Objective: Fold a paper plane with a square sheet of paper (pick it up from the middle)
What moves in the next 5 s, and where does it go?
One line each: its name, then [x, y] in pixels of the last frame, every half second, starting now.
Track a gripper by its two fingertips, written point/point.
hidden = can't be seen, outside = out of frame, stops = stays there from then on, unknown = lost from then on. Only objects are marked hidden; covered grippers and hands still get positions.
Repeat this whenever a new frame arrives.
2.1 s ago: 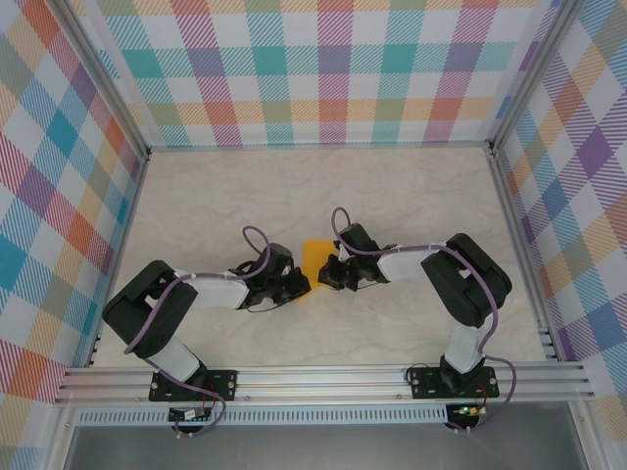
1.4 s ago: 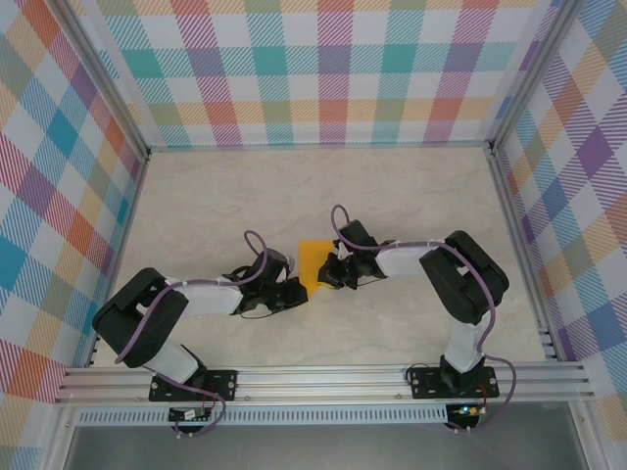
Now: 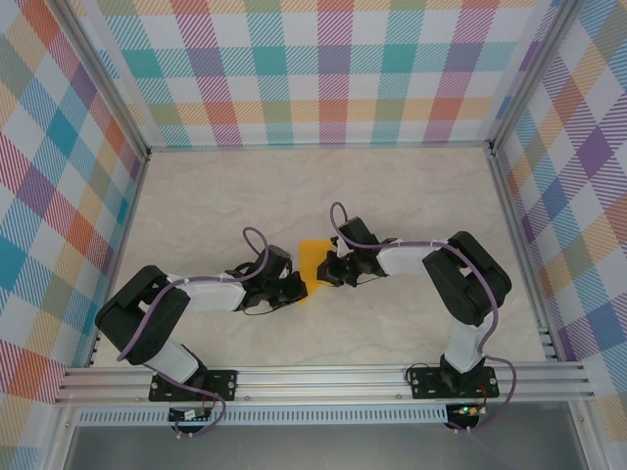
orange folded paper: [315, 263] [315, 263] [315, 263] [315, 263] [315, 263] [315, 263] [315, 263] [315, 263] [316, 263] [329, 240] [339, 257]
robot's left gripper: [305, 294]/[306, 294] [304, 294]/[304, 294] [303, 294]/[303, 294] [302, 294]/[303, 294] [297, 281]/[308, 277] [301, 279]/[309, 276] [300, 278]/[304, 277] [295, 275]/[300, 273] [292, 273]/[297, 271] [276, 255]/[292, 250] [282, 259]/[303, 260]
robot's right gripper: [317, 280]/[317, 280] [312, 289]/[312, 289] [327, 274]/[327, 274] [354, 252]/[354, 252] [345, 249]/[367, 261] [340, 259]/[362, 273] [327, 263]/[341, 272] [318, 263]/[329, 271] [319, 270]/[321, 271] [330, 242]/[330, 242] [336, 253]/[337, 254]

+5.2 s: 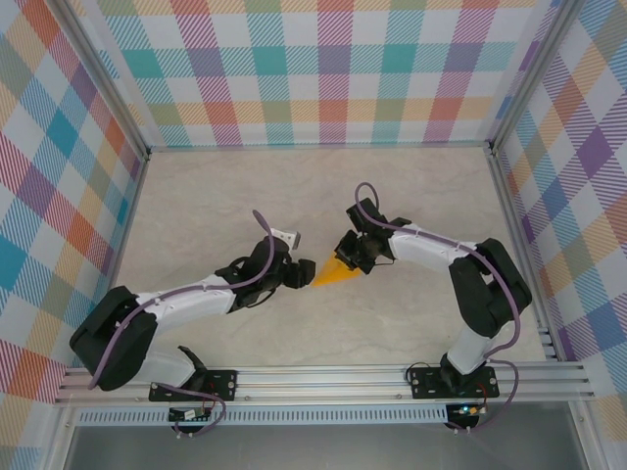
robot's left gripper: [291, 261]/[311, 265] [313, 270]/[328, 280] [328, 274]/[334, 281] [333, 277]/[334, 278] [337, 275]/[337, 276] [337, 275]/[338, 276] [336, 277]/[337, 277] [336, 279]/[338, 279] [336, 278]/[337, 278] [335, 278]/[340, 276] [324, 274]/[332, 271]
robot's right gripper: [340, 261]/[340, 261] [344, 268]/[344, 269] [343, 268]/[343, 268] [340, 257]/[353, 271] [346, 250]/[361, 263] [342, 260]/[354, 270] stops

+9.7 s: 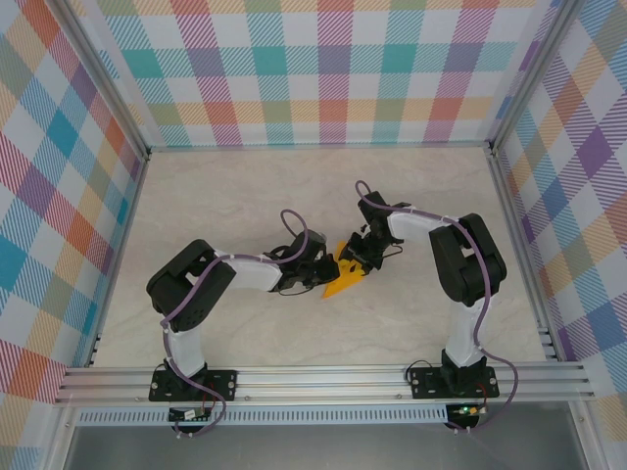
robot's right gripper: [343, 269]/[353, 275] [350, 260]/[358, 265] [346, 268]/[347, 268] [345, 269]/[346, 269] [345, 266]/[346, 267] [352, 257]/[353, 258] [378, 234]/[378, 235] [350, 252]/[351, 253] [358, 244]/[358, 245] [370, 236]/[371, 237] [347, 257]/[348, 257]

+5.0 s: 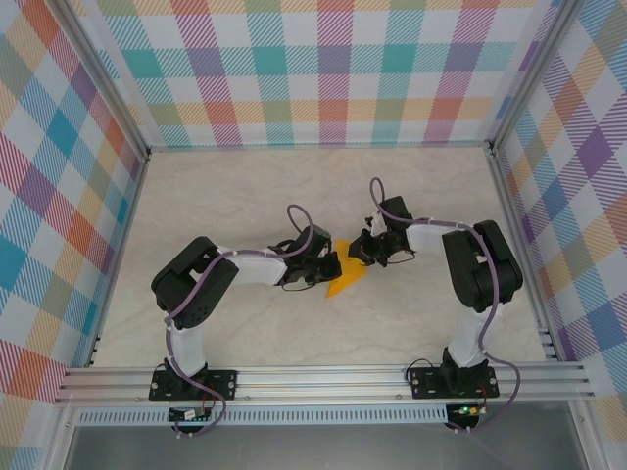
robot's left gripper: [338, 273]/[338, 273] [334, 273]/[336, 273] [342, 271]/[345, 270] [335, 279]/[337, 279] [337, 278]/[339, 277] [339, 285]/[341, 285] [335, 288]/[337, 287] [335, 289]/[337, 288] [332, 290]/[335, 289] [328, 295]/[331, 294] [327, 296]/[329, 295]

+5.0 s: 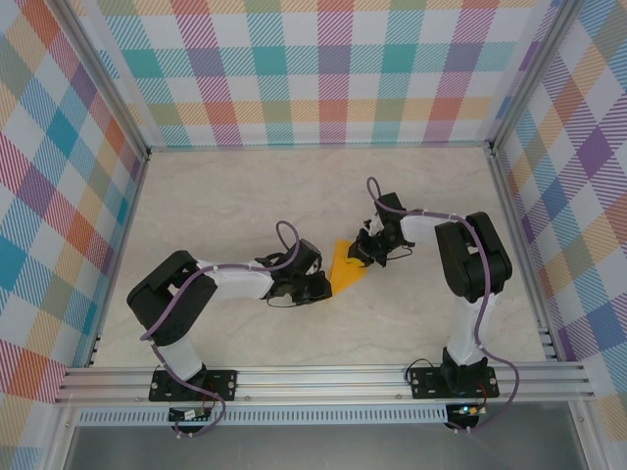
robot's left gripper: [327, 296]/[329, 295] [330, 286]/[334, 285] [347, 275]/[349, 275] [341, 281]/[343, 280] [333, 290]/[335, 290] [323, 297]/[325, 297] [340, 287]/[342, 287] [334, 294]/[336, 294] [333, 295]/[335, 295] [327, 300]/[329, 300] [338, 280]/[340, 280]

